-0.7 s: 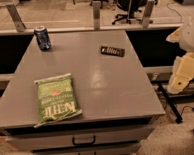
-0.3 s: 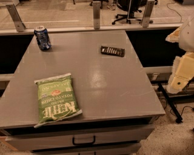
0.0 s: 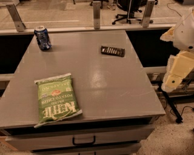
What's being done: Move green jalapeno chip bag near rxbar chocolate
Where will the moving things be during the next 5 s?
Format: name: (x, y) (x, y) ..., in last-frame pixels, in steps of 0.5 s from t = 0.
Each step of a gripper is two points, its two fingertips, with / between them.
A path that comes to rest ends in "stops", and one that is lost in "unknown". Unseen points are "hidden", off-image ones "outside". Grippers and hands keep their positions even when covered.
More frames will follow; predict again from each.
green jalapeno chip bag: (57, 99) (57, 99) (57, 99) (57, 99) (57, 99) (56, 99) (52, 98) (51, 97) (51, 96) (51, 95) (65, 78)
robot gripper with yellow fingers: (166, 90)/(161, 38) (139, 91)/(136, 42) (117, 92)/(117, 46) (97, 94)/(101, 51) (77, 96)/(84, 57) (61, 99)/(70, 67) (51, 99)/(59, 80) (49, 97)/(54, 88) (49, 95)/(52, 90) (48, 95)/(51, 90) (62, 77)/(64, 72)

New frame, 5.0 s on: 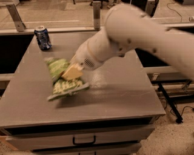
green jalapeno chip bag: (65, 78) (75, 55) (79, 47) (99, 42) (115, 45) (124, 50) (130, 53) (131, 54) stops
robot gripper with yellow fingers: (62, 77)/(64, 72) (71, 54)/(74, 49) (75, 46)/(78, 41) (97, 43)/(99, 39) (113, 45)/(116, 41) (123, 49)/(125, 46) (130, 53)/(132, 49) (132, 54)/(134, 50) (129, 54)/(140, 41) (127, 48)/(147, 27) (132, 33)/(153, 12)

